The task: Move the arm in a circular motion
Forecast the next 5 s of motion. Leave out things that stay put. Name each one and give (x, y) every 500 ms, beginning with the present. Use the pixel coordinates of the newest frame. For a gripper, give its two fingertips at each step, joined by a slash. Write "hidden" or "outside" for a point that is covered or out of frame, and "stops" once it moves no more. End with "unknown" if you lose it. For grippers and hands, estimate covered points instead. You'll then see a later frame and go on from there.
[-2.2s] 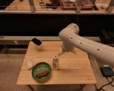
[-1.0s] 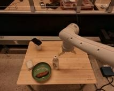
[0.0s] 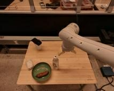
robot's right gripper: (74, 53)/(60, 55) (62, 40)/(54, 40) (58, 33)/(57, 33) (75, 36)/(74, 36) (88, 52)/(87, 51) (81, 60)/(80, 60) (53, 54)/(52, 54) (45, 41)/(44, 42) (71, 37)/(70, 37) (86, 46)/(85, 46) (86, 48)/(85, 48)

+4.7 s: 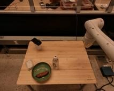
robot's right gripper: (86, 47)/(86, 47) (87, 52)/(86, 52) (91, 67)/(90, 67) (71, 71)/(70, 71) (48, 64)/(47, 64) (45, 53)/(44, 53) (61, 49)/(60, 49) (73, 54)/(72, 54) (82, 62)/(81, 62) (72, 63)/(71, 63) (53, 63)/(52, 63)

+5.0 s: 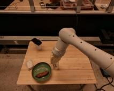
robot's right gripper: (53, 63)/(52, 63) (47, 55)/(46, 55) (57, 50)/(56, 50) (72, 54)/(71, 54) (79, 59)/(79, 58) (78, 64)/(77, 64) (60, 64)/(59, 64) (44, 61)/(43, 61) (48, 50)/(48, 50) (63, 47)/(62, 47) (74, 48)/(73, 47)

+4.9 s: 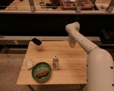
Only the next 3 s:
robot's right gripper: (72, 47)/(71, 47) (82, 48)/(81, 48) (90, 54)/(89, 54) (80, 57)/(79, 57) (60, 58)/(59, 58) (46, 54)/(46, 54) (43, 50)/(42, 50)

